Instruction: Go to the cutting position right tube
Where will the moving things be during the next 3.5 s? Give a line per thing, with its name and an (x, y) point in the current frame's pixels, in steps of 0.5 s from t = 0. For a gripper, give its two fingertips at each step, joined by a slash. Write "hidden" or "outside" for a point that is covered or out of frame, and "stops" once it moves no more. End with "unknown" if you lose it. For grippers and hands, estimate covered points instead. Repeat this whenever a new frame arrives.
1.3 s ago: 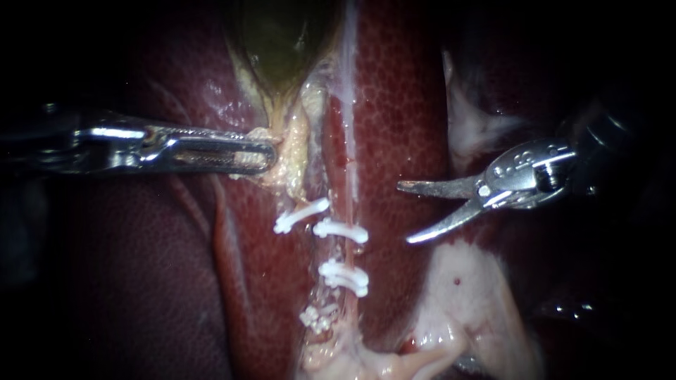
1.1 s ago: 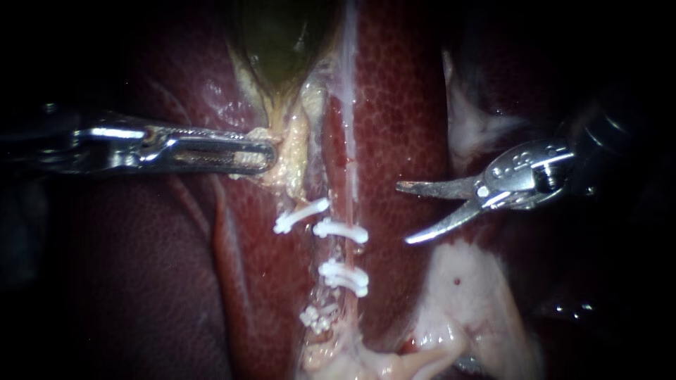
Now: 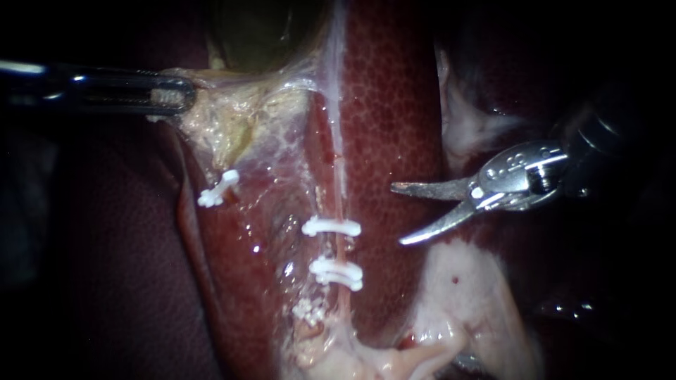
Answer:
thin pink tube with white clips: (338, 246) (338, 246) (338, 246) (338, 246) (335, 247) (330, 248) (323, 249) (321, 250)
right gripper: (391, 187)/(400, 243) (370, 209)/(372, 260) (356, 223)/(353, 270) (344, 235)/(336, 278) (324, 240)/(320, 282) (302, 243)/(305, 285) (286, 247)/(290, 288) (281, 244)/(282, 288)

